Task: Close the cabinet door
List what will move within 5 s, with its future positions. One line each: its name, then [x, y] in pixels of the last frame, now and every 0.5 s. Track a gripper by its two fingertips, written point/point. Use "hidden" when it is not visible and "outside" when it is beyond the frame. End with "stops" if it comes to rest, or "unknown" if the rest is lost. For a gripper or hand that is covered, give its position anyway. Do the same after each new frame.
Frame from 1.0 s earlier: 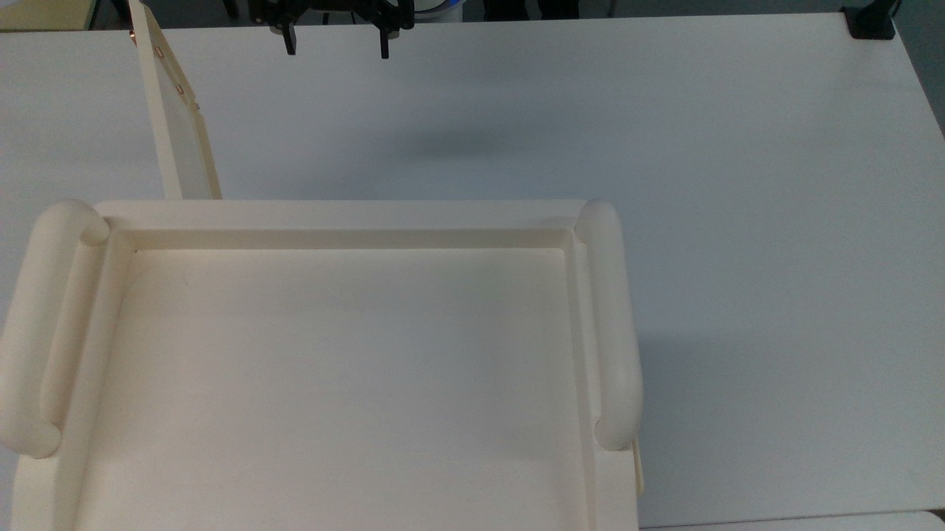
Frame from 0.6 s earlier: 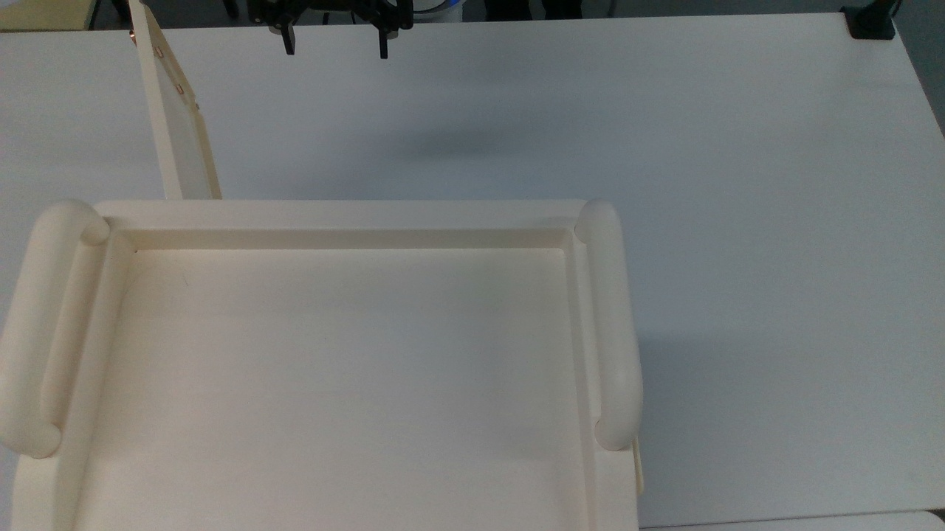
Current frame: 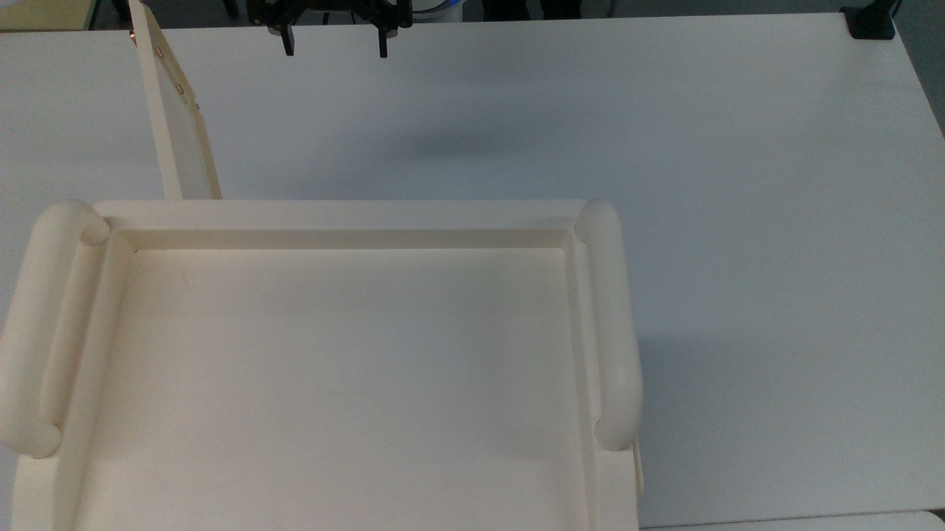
cream cabinet door: [180, 136] [180, 136] [180, 136] [180, 136] [180, 136] [180, 136] [289, 148] [381, 203] hidden hidden hidden
gripper: [297, 50]/[382, 52] [330, 58]/[349, 59] [321, 9]/[321, 9] outside outside [80, 41]/[80, 41] [272, 90]/[273, 90] [275, 148]/[276, 148] [329, 217]/[330, 217] [331, 255]/[332, 255] [336, 255]/[337, 255]

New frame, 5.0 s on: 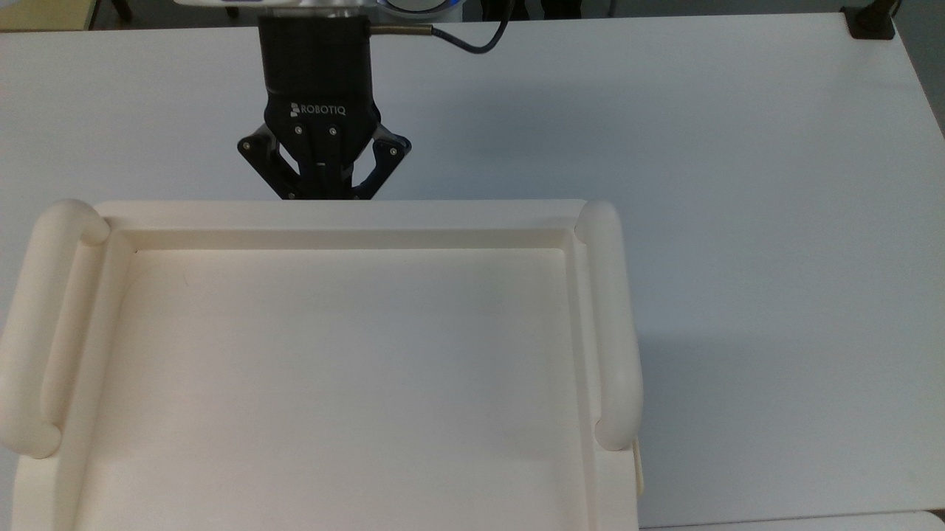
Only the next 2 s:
gripper: [334, 255]/[335, 255] [344, 185]/[345, 185] [342, 87]/[345, 87] [330, 52]/[361, 54] [295, 41]/[379, 47]

